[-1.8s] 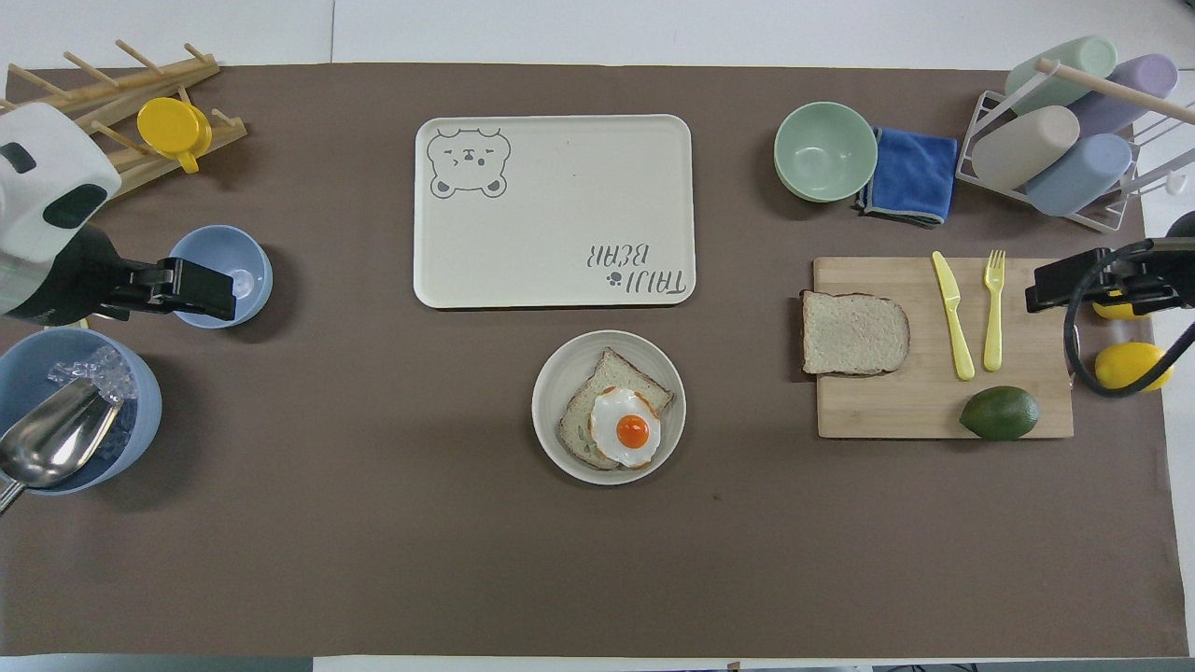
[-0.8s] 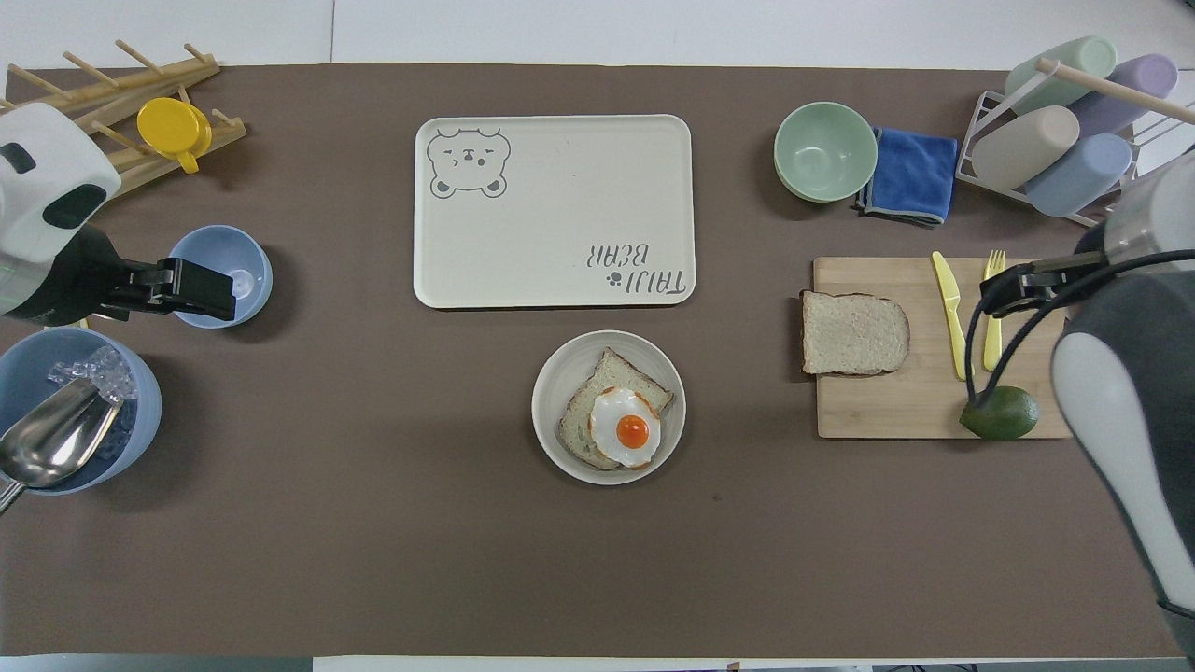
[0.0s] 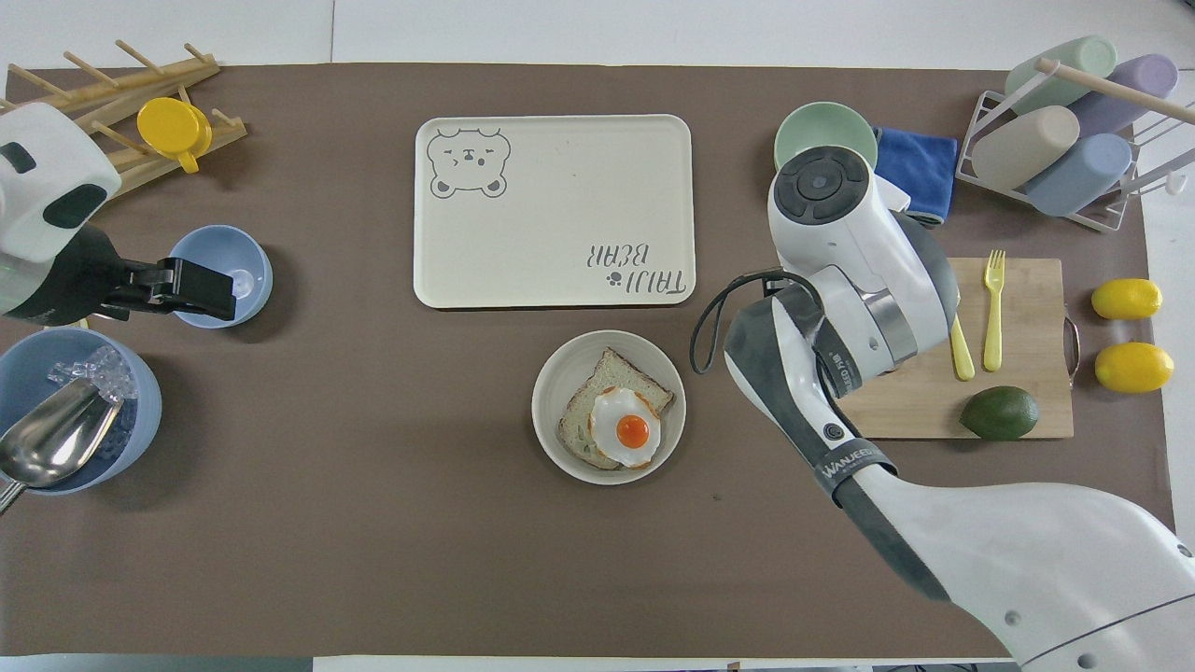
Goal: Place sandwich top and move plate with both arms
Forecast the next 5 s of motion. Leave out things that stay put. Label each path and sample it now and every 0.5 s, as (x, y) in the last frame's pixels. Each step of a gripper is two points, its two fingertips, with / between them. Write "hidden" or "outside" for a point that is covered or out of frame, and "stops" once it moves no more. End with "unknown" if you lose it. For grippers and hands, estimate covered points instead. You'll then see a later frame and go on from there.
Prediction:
robot's left gripper: (224, 305)/(124, 307) (224, 305)/(124, 307) (224, 305)/(123, 307) (224, 305)/(124, 307) (224, 306)/(124, 308) (224, 306)/(124, 308) (200, 304)/(100, 310) (194, 304)/(94, 312) (186, 302)/(87, 311) (198, 306)/(101, 315) (205, 307)/(109, 314)
robot's right gripper: (863, 291)/(791, 301) (848, 306)/(779, 316) (847, 321)/(783, 332) (847, 330)/(791, 339) (825, 338)/(811, 341) (787, 348)/(774, 352) (694, 383)/(684, 385) (625, 393)/(614, 394) (621, 402)/(610, 403) (615, 397)/(576, 398) (629, 354)/(552, 349)

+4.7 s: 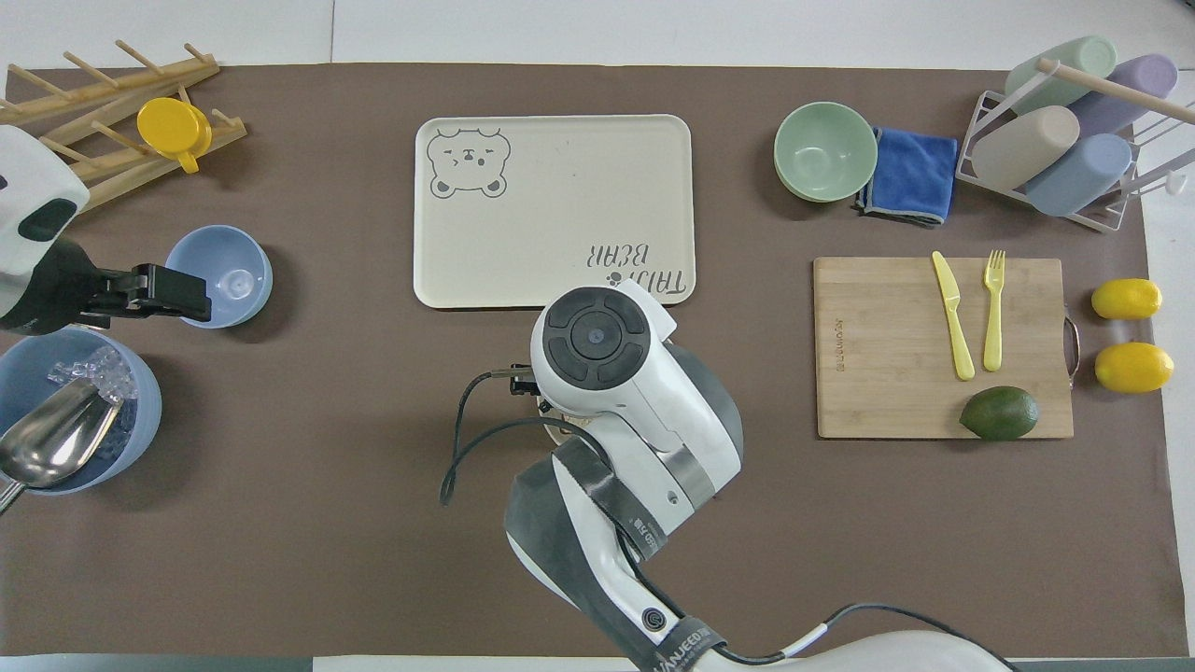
plain bread slice: hidden (611, 390) (611, 390) (611, 390) (611, 390) (611, 390) (611, 390) (608, 391) (607, 390) (597, 362) (578, 287)
round white plate: (612, 392) (612, 392) (612, 392) (612, 392) (612, 392) (612, 392) (612, 392) (611, 393) (611, 393) (600, 367) (582, 292)
bread slice with fried egg: hidden (618, 398) (618, 398) (618, 398) (618, 398) (618, 398) (618, 398) (614, 400) (612, 400) (602, 374) (584, 300)
robot's left gripper: (200, 307)/(103, 315) (258, 311)/(169, 317) (438, 352)/(364, 350) (516, 375)/(450, 371) (536, 385)/(478, 382) (555, 390)/(503, 388) (556, 394)/(518, 393) (543, 392)/(537, 392) (543, 389)/(540, 389) (532, 368)/(529, 368) (504, 300)/(502, 301)
robot's right gripper: (610, 385)/(545, 384) (705, 334)/(624, 331) (992, 285)/(898, 276) (1085, 298)/(980, 292) (1101, 313)/(997, 308) (1154, 316)/(1049, 313) (1182, 312)/(1077, 307) outside/(1093, 298) (1188, 305)/(1084, 299) stops

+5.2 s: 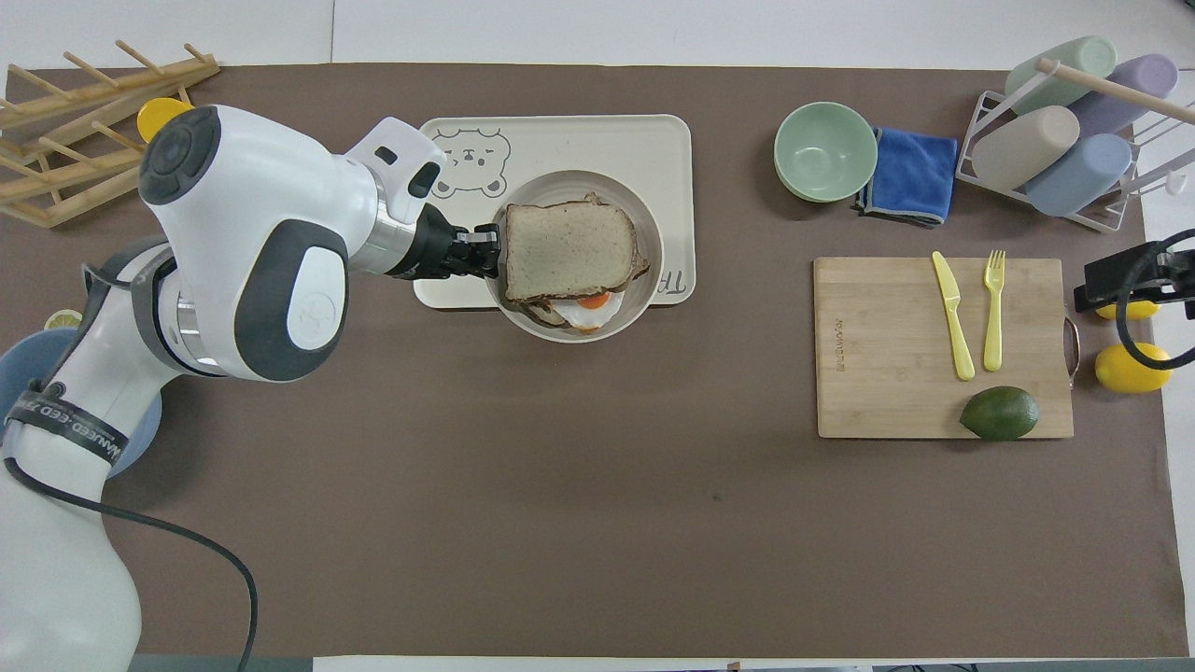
plain bread slice: (570, 250) (551, 203) (540, 191) stops
round white plate: (575, 256) (556, 209) (546, 196) stops
bread slice with fried egg: (577, 263) (558, 216) (548, 203) stops
robot's left gripper: (491, 262)/(488, 263) (476, 214)/(473, 215) (475, 209)/(472, 210) (479, 211)/(467, 215) (452, 191)/(392, 206) (349, 186)/(273, 199) (278, 235)/(183, 242) (245, 328)/(142, 331) (248, 320)/(147, 321) (235, 316)/(135, 317) (213, 313)/(112, 316)

